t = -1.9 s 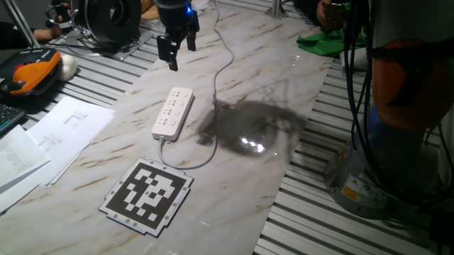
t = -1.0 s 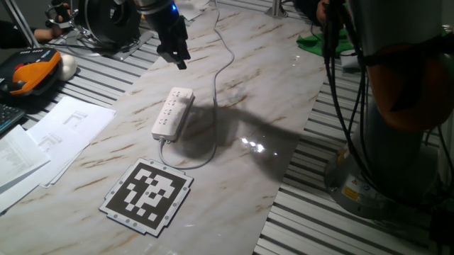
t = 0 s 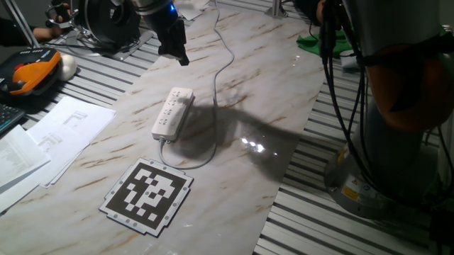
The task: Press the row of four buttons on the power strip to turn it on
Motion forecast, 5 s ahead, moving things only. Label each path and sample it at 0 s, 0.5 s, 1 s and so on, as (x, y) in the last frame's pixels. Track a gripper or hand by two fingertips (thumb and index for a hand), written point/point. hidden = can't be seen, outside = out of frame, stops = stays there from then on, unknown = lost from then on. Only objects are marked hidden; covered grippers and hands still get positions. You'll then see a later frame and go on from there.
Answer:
hand on the left: (62, 29)/(67, 13) (61, 28)/(66, 11) (53, 19)/(51, 5) (41, 8)/(39, 1) (41, 14)/(40, 5) (40, 19)/(42, 9) (39, 22)/(42, 11) (36, 19)/(39, 9) (36, 16)/(40, 6) (42, 12)/(45, 4) (47, 9)/(51, 2)
gripper: (186, 62)/(186, 62) (186, 62)/(186, 62) (185, 63)/(185, 63) (185, 63)/(185, 63) (181, 67)/(185, 64) (173, 82)/(185, 76) (174, 95)/(189, 89) (174, 95)/(189, 89) (173, 95)/(189, 89) (171, 96)/(191, 86) (168, 99)/(189, 89)

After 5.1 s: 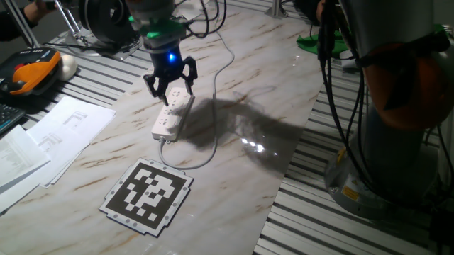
hand on the left: (48, 8)/(52, 2) (50, 11)/(54, 4) (51, 13)/(55, 6) (55, 15)/(59, 7) (56, 17)/(61, 9) (58, 18)/(62, 10) (59, 19)/(63, 11) (59, 20)/(63, 11) (59, 19)/(63, 11) (58, 15)/(62, 8) (58, 14)/(63, 8)
gripper: (167, 104)/(188, 94) (163, 112)/(190, 102) (164, 113)/(192, 104) (169, 116)/(196, 107) (171, 120)/(199, 111) (173, 121)/(200, 113) (173, 122)/(201, 115) (173, 123)/(200, 116) (175, 122)/(202, 114) (174, 113)/(202, 108) (174, 108)/(202, 106)

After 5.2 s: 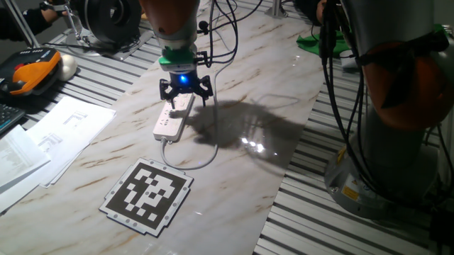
gripper: (174, 107)/(202, 105) (177, 109)/(205, 108) (178, 112)/(205, 111) (179, 114)/(207, 113) (178, 105)/(206, 103) (179, 99)/(206, 98) (181, 98)/(209, 98) (182, 100)/(209, 100) (183, 104)/(209, 104) (183, 105)/(210, 104) (182, 91)/(209, 89)

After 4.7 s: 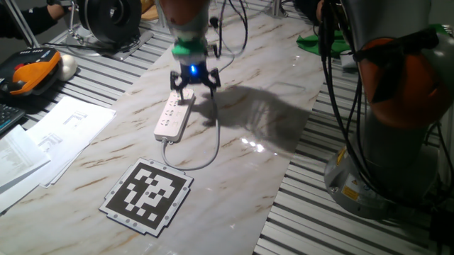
hand on the left: (65, 11)/(69, 6) (66, 11)/(70, 5) (67, 11)/(70, 5) (68, 13)/(72, 6) (69, 13)/(72, 7) (58, 4)/(62, 1) (43, 4)/(48, 0) outside outside outside outside
gripper: (183, 98)/(210, 97) (183, 89)/(210, 88) (185, 92)/(211, 91) (186, 95)/(212, 94) (186, 97)/(212, 97) (182, 92)/(203, 89) (167, 85)/(187, 82) (162, 83)/(169, 81) (163, 86)/(163, 86) (167, 96)/(167, 96) (167, 97)/(167, 97)

